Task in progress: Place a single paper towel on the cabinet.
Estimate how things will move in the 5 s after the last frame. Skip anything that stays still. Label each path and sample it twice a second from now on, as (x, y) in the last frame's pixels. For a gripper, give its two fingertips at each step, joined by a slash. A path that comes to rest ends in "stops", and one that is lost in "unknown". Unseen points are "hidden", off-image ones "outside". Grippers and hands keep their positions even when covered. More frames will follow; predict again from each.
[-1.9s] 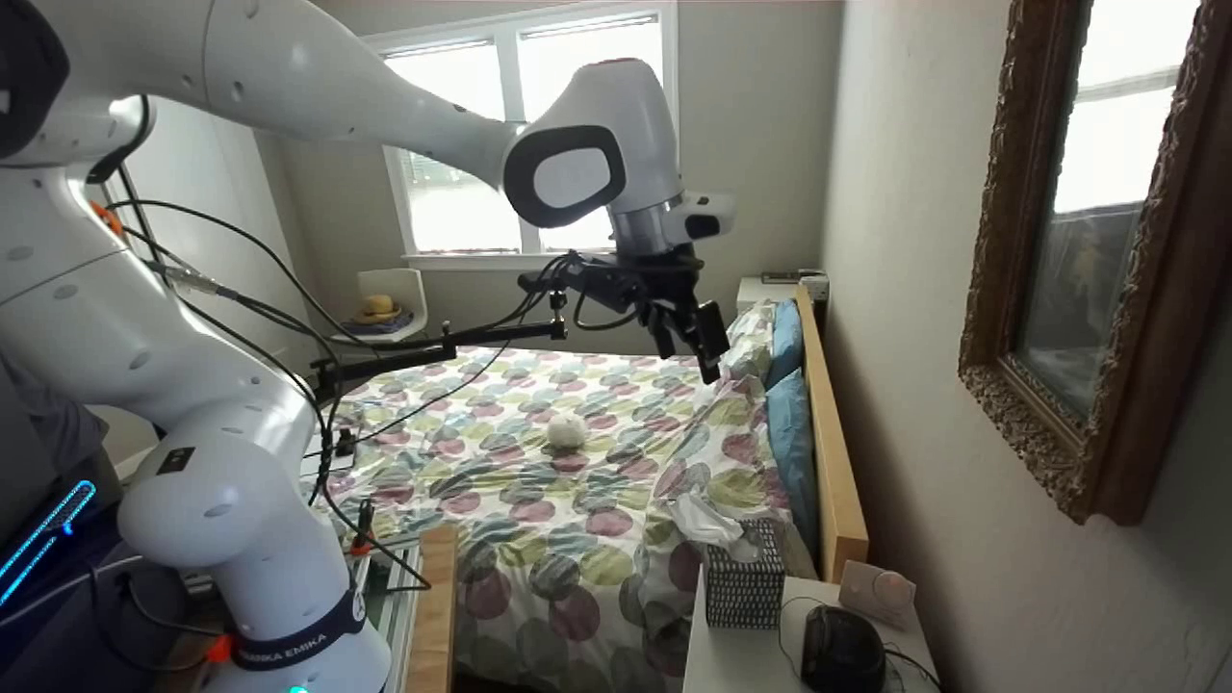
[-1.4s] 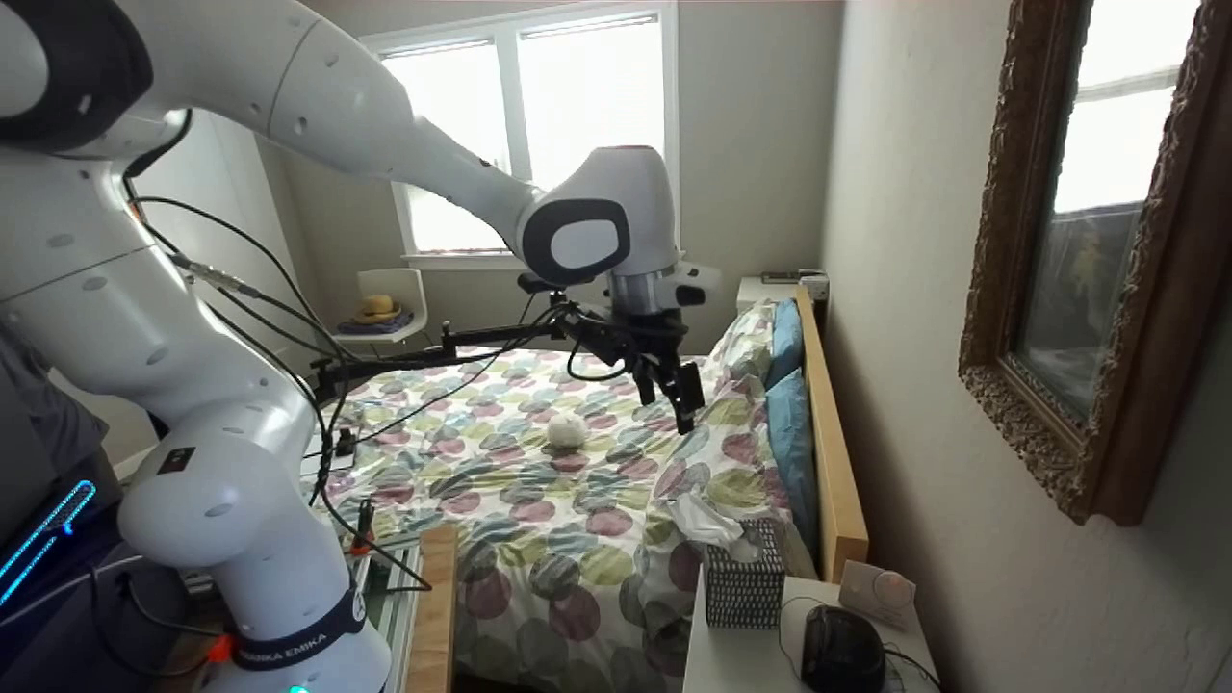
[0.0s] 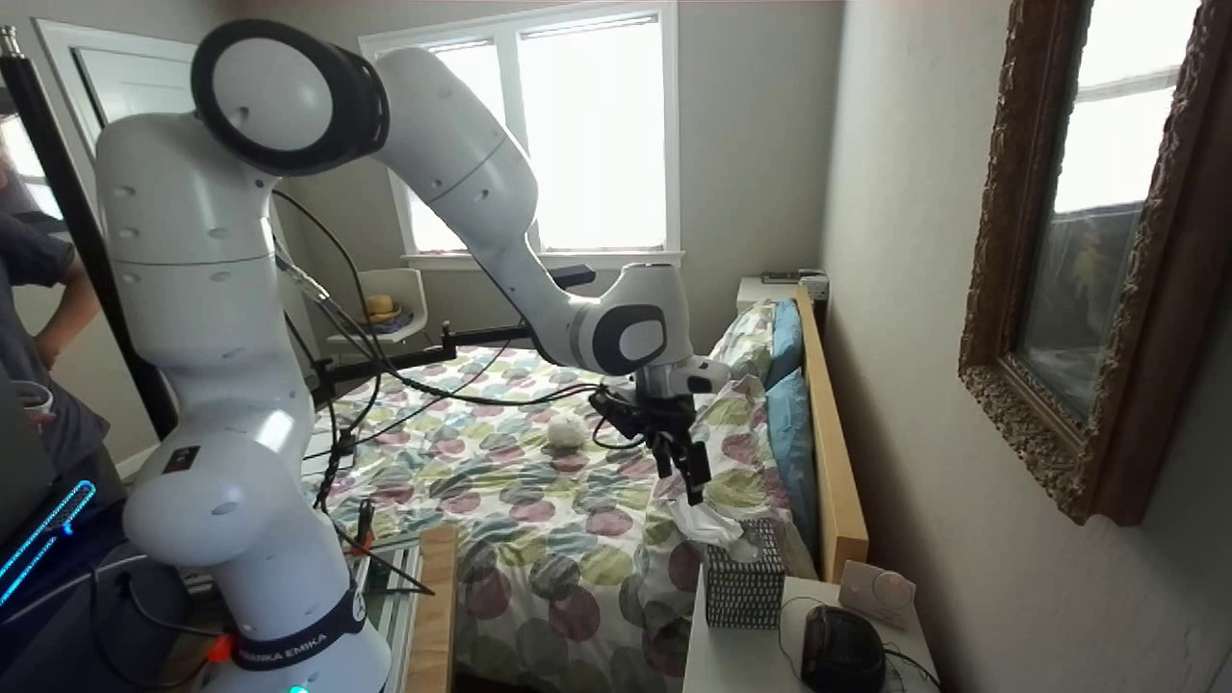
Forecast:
white paper towel: (712, 526) (712, 526) (712, 523) (714, 515) (719, 502) (745, 476) (786, 491) (794, 532) (822, 579) (851, 626) (862, 660)
gripper: (696, 501)/(668, 477) (695, 509)/(672, 489) (704, 507)/(695, 499) (707, 505)/(707, 505) (731, 466)/(730, 465) (762, 417)/(762, 416) (793, 451)/(793, 451) (794, 473)/(794, 473) (801, 497)/(800, 497) (846, 583)/(846, 582) (861, 634)/(861, 634)

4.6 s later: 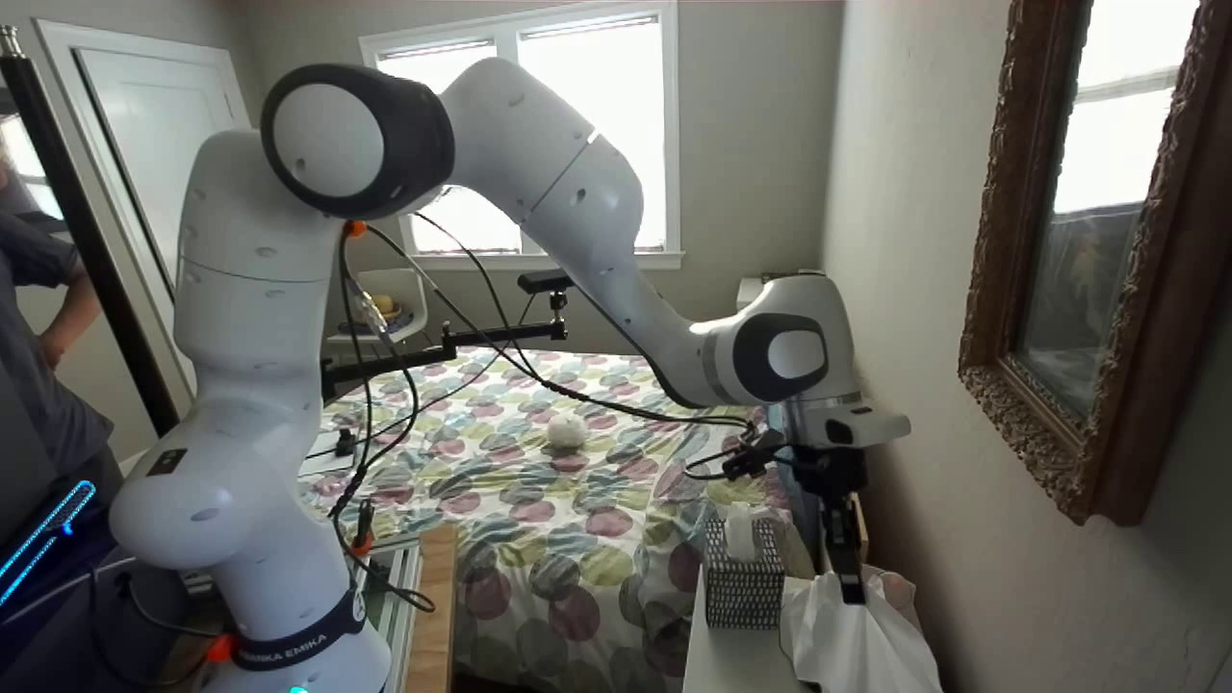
white paper towel: (857, 635) (855, 660) (836, 652) (844, 636) (860, 631) (857, 641) (851, 651) (841, 656) stops
gripper: (856, 600)/(856, 599) (853, 633)/(854, 633) (828, 607)/(828, 607) (851, 577)/(852, 577) (864, 570)/(864, 570) (873, 587)/(873, 587) (846, 607)/(846, 607) (834, 619)/(835, 619) (843, 632)/(843, 631) (841, 611)/(842, 611) (845, 619)/(846, 618)

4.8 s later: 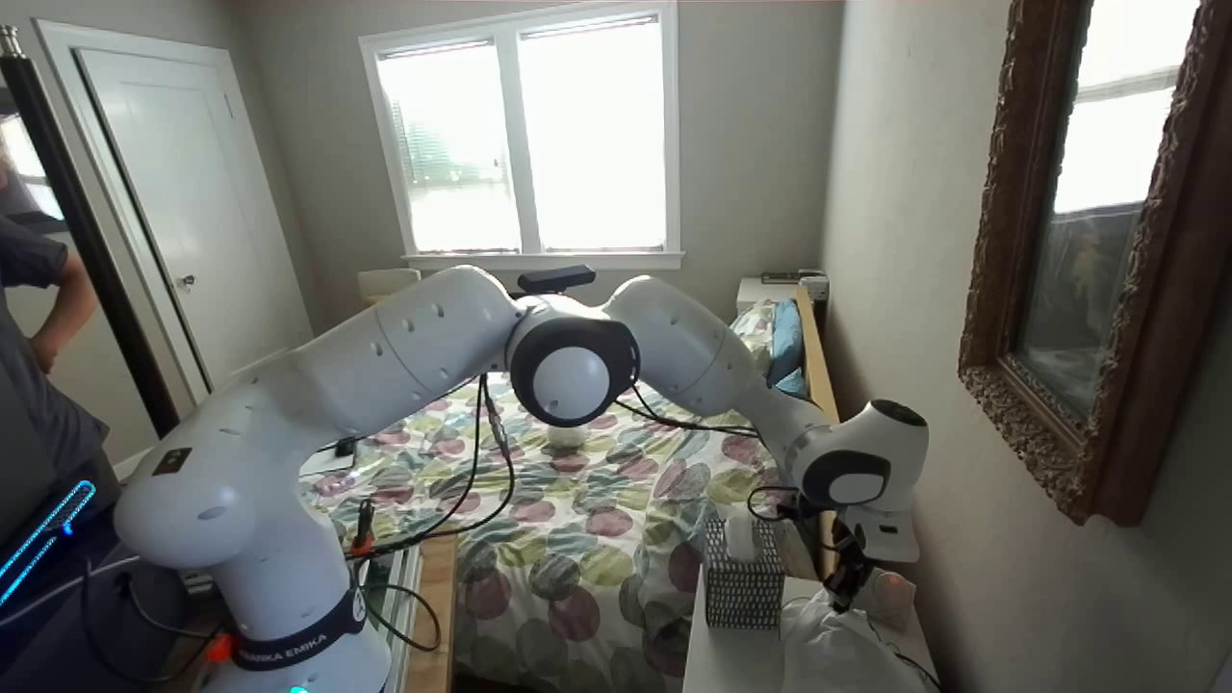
white paper towel: (841, 651) (834, 662) (836, 663) (833, 661) (817, 653) (822, 664) (825, 675) (824, 685) (827, 688) (823, 689) (814, 689)
gripper: (841, 611)/(841, 611) (855, 636)/(856, 636) (864, 655)/(865, 655) (848, 634)/(848, 634) (837, 611)/(838, 611) (866, 639)/(866, 639) outside outside outside outside outside

